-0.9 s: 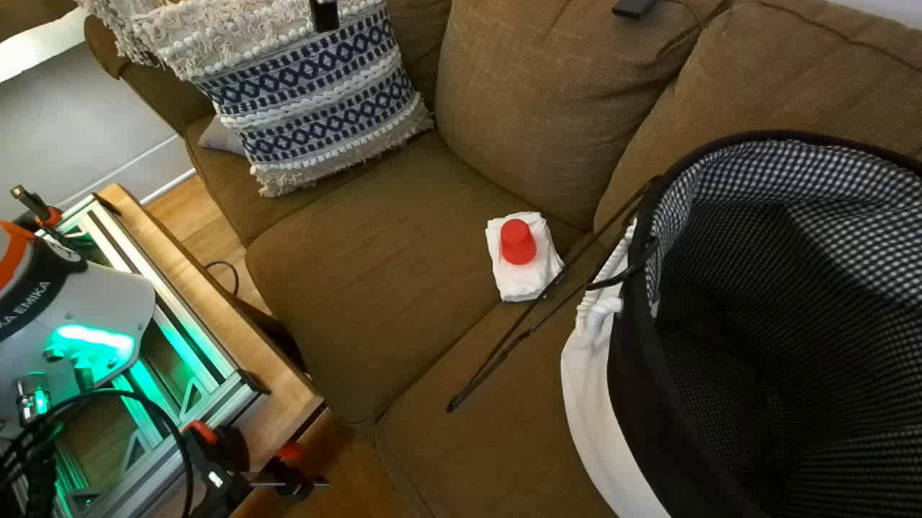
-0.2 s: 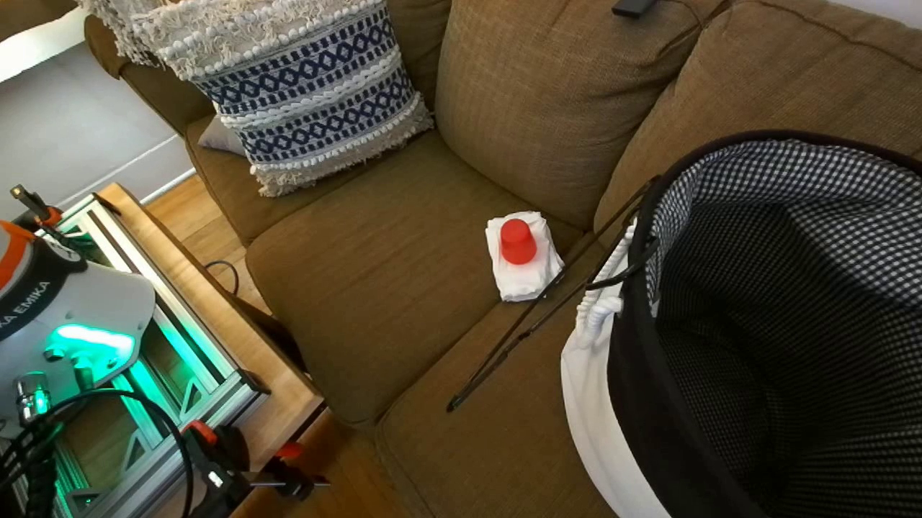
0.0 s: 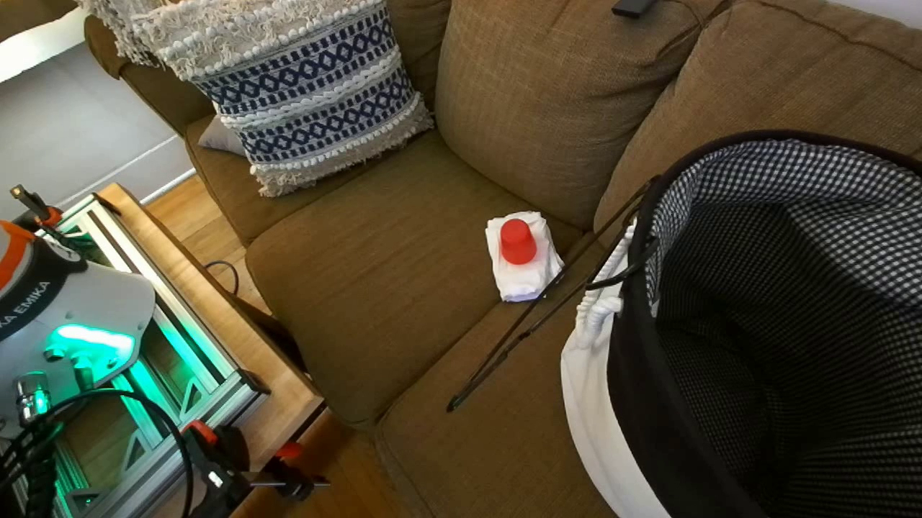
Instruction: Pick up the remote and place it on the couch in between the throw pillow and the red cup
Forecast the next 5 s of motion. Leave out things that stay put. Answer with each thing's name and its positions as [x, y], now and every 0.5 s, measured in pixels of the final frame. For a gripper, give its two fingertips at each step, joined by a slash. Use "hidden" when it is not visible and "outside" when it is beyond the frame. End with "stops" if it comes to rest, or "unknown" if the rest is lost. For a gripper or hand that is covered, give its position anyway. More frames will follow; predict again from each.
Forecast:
gripper: outside outside outside outside outside outside outside outside outside [667, 13]/[618, 16] [657, 3]/[636, 7]

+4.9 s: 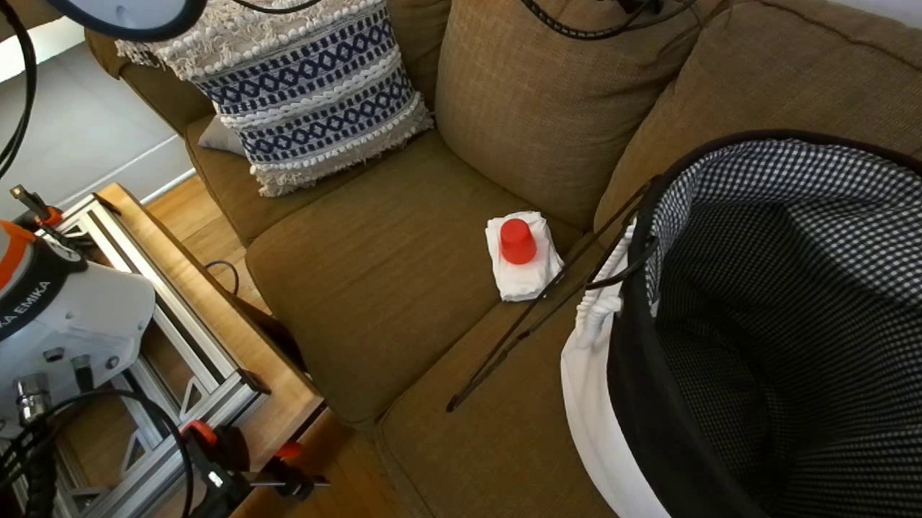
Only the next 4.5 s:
black remote: [638, 0] hidden hidden [474, 45] [423, 106] [460, 174] [461, 176] [448, 149] [434, 127] [409, 135]
gripper: [662, 12]/[634, 15] outside [586, 15]/[586, 15] [506, 72]/[505, 72] [415, 141]/[415, 141] [459, 200]/[459, 200] [462, 196]/[462, 196] [452, 174]/[452, 174] [440, 150]/[440, 150] [421, 154]/[421, 154]

